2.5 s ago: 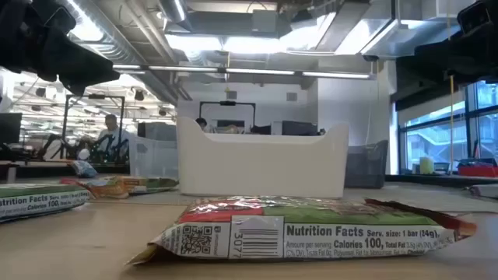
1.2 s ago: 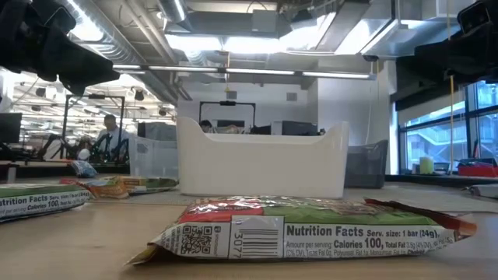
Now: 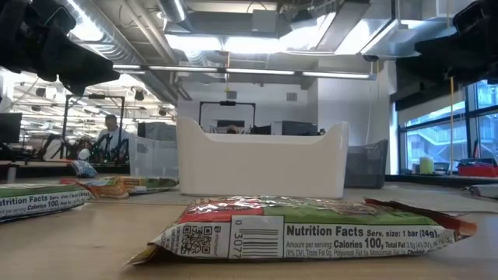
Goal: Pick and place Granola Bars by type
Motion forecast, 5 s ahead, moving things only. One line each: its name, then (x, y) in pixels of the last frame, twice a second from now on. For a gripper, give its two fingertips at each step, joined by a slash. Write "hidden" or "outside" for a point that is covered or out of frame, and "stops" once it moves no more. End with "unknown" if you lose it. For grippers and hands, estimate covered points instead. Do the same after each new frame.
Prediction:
dark-wrapped granola bar: (486, 191) (486, 191) (486, 191) (486, 191) (486, 191) (486, 191) (486, 191) (482, 191) (480, 188) (481, 167) (423, 112)
robot's left gripper: (120, 77)/(114, 68) (120, 77)/(114, 68) (122, 78)/(116, 70) (122, 78)/(117, 69) (123, 80)/(122, 72) stops
robot's right gripper: (412, 49)/(395, 63) (383, 51)/(388, 61) (361, 10)/(370, 24) (355, 31)/(369, 47) (430, 108)/(458, 109) (475, 163)/outside (479, 197)/outside (486, 201)/outside (491, 198)/outside (494, 172)/outside (454, 118)/(468, 118)

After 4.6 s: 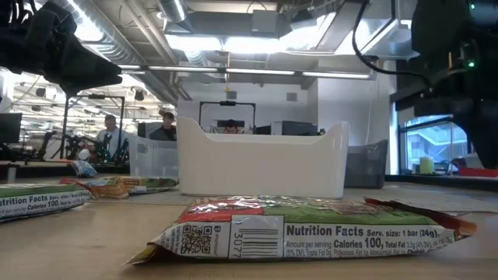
dark-wrapped granola bar: (481, 162) (409, 99) (346, 73) (324, 111) hidden hidden hidden hidden hidden hidden hidden
robot's right gripper: (490, 167)/outside (426, 97)/(438, 99) (342, 76)/(347, 77) (329, 130)/(329, 129) (332, 168)/(330, 166) (329, 162)/(328, 159) (371, 101)/(383, 102) (431, 70)/(446, 75) (496, 109)/outside outside outside

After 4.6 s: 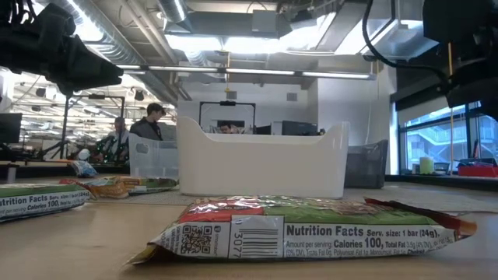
light-wrapped granola bar: hidden hidden hidden hidden hidden hidden (476, 172) (397, 108) (321, 72) (266, 91) (260, 136)
robot's right gripper: outside outside outside outside outside outside outside (419, 129)/(424, 134) (305, 51)/(308, 58) (263, 99)/(264, 103) (269, 148)/(269, 149)

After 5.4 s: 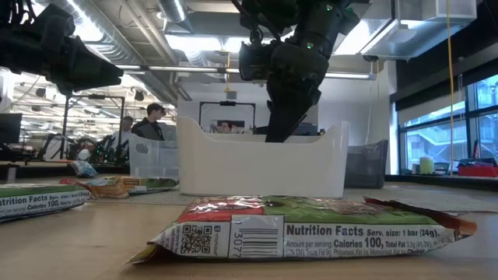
robot's left gripper: (122, 82)/(124, 75) (122, 81)/(124, 74) (122, 80)/(125, 73) (122, 76)/(127, 61) (125, 75)/(126, 52) (124, 75)/(126, 53) (123, 75)/(128, 54) (122, 74)/(128, 52) (123, 71)/(128, 49) (135, 29)/(137, 7) outside
robot's right gripper: (269, 146)/(270, 150) (314, 52)/(313, 66) (362, 42)/(363, 56) (361, 47)/(362, 62) (361, 47)/(363, 62) (361, 48)/(362, 62) (361, 48)/(362, 62) (359, 50)/(361, 63) stops

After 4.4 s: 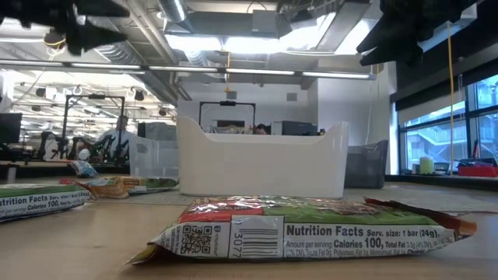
robot's left gripper: (130, 37)/(132, 15) (162, 2)/outside outside (212, 0)/outside (186, 46)/(186, 5) (110, 94)/(108, 62) (45, 164)/(61, 170) (11, 192)/(36, 209) (11, 212)/(39, 227) (21, 214)/(32, 225) (26, 214)/(27, 222)
robot's right gripper: (357, 52)/(360, 64) (357, 52)/(360, 64) (357, 53)/(360, 64) (359, 55)/(360, 65) (362, 60)/(363, 69) (364, 58)/(365, 69) (365, 57)/(365, 69) (367, 58)/(366, 69) (372, 64)/(371, 75) stops

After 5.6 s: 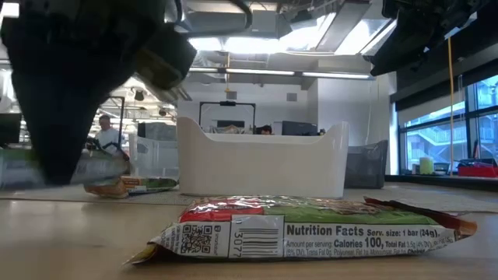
green-wrapped granola bar: (56, 168) (118, 84) (184, 88) (196, 110) hidden hidden hidden hidden hidden hidden hidden
robot's left gripper: (60, 177)/(64, 178) (156, 76)/(163, 71) (193, 90)/(197, 90) (203, 131)/(204, 132) (194, 166)/(194, 169) (193, 166)/(192, 169) (193, 158)/(192, 161) (191, 80)/(189, 82) (181, 51)/(182, 49) (164, 58)/(162, 58) (150, 63)/(149, 63)
robot's right gripper: (372, 64)/(371, 75) (372, 64)/(371, 75) (371, 64)/(371, 74) (368, 60)/(369, 72) (368, 60)/(369, 72) (362, 50)/(362, 63) (361, 50)/(362, 63) (348, 26)/(348, 41) (346, 22)/(347, 37) stops

